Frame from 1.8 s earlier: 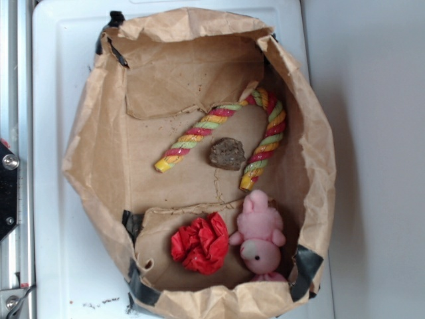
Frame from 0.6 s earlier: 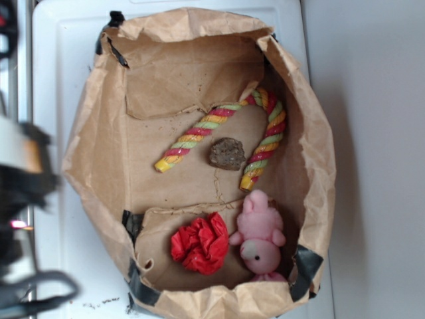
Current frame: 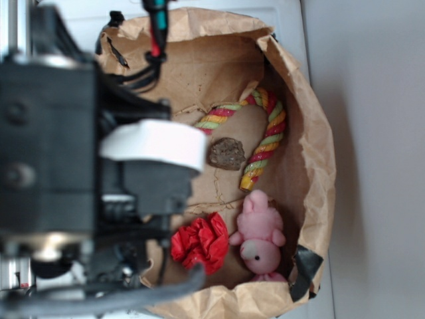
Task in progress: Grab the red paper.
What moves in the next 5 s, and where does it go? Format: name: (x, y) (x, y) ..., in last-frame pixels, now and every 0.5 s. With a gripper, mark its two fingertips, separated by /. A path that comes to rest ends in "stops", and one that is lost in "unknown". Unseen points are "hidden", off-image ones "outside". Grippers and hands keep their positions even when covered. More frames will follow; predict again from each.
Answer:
black robot gripper: (90, 166)/(163, 163) (148, 152)/(218, 149) (163, 176)/(232, 173) (158, 181)/(229, 166) (160, 186)/(227, 163) (162, 192)/(226, 160) (167, 168)/(230, 135) (176, 141)/(238, 108) (166, 136)/(231, 105) (156, 136)/(219, 104) (156, 135)/(219, 103)

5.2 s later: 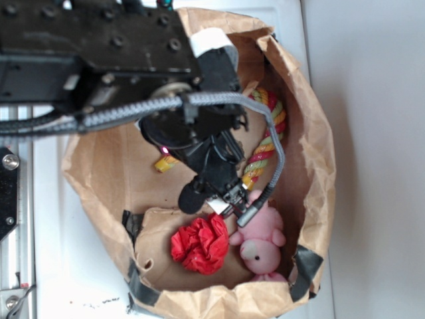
pink plush bunny: (259, 238) (259, 238) (259, 238) (259, 238) (259, 238) (259, 238) (259, 238) (261, 238) (263, 237) (266, 234) (266, 231)
black robot gripper: (157, 134)/(220, 103) (155, 134)/(222, 107) (155, 134)/(223, 110) (155, 137)/(223, 113) (155, 157)/(224, 134) (160, 198)/(227, 175) (167, 246)/(232, 224) (174, 253)/(236, 231) (175, 253)/(238, 232) (189, 250)/(235, 234) (195, 243)/(226, 232)

